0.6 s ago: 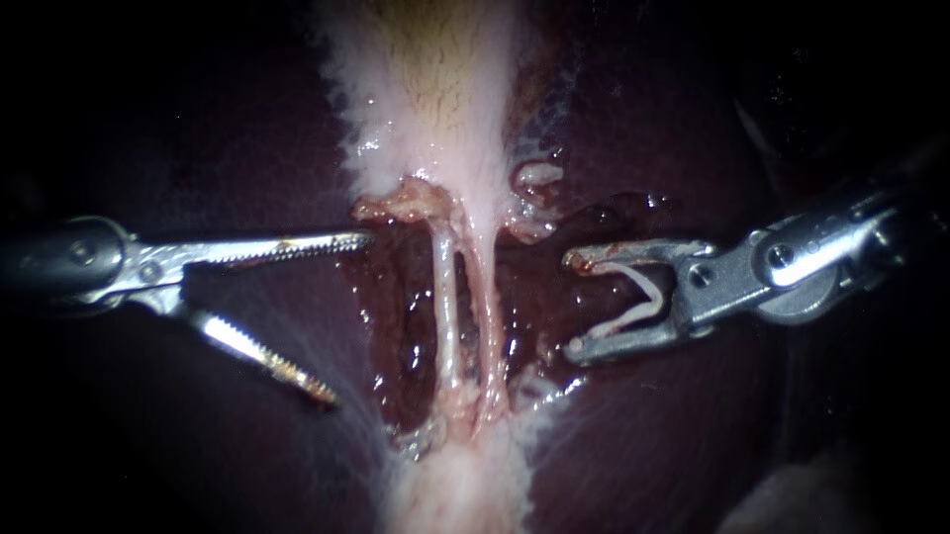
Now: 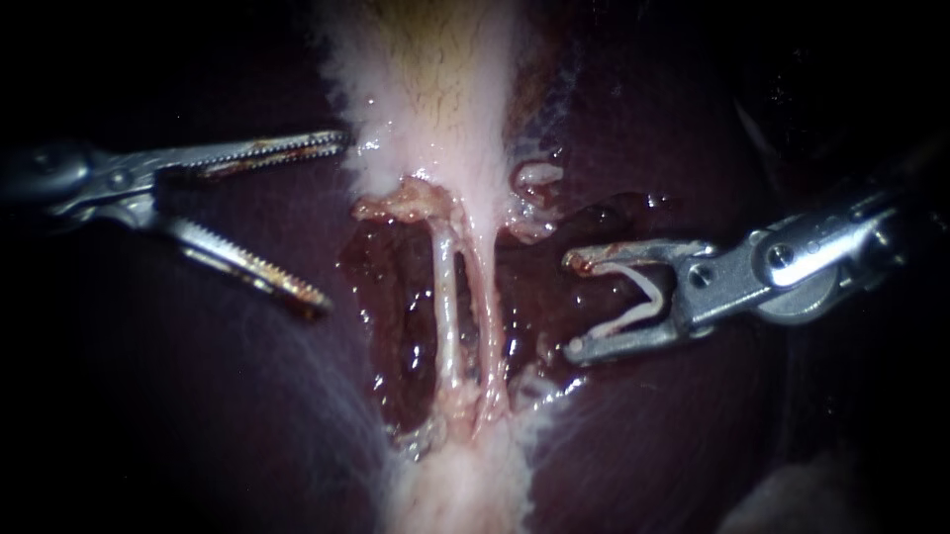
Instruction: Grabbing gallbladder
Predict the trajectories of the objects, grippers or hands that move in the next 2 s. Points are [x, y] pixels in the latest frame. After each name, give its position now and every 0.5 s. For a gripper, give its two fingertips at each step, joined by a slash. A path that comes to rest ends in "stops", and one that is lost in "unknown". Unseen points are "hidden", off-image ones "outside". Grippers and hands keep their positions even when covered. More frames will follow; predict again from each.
gallbladder: [430, 101] [430, 101] [430, 104] [421, 98] [412, 93]
left gripper: [347, 141]/[327, 309] [410, 136]/[384, 288] [410, 191]/[422, 245] [392, 178]/[401, 216] [375, 164]/[381, 187]

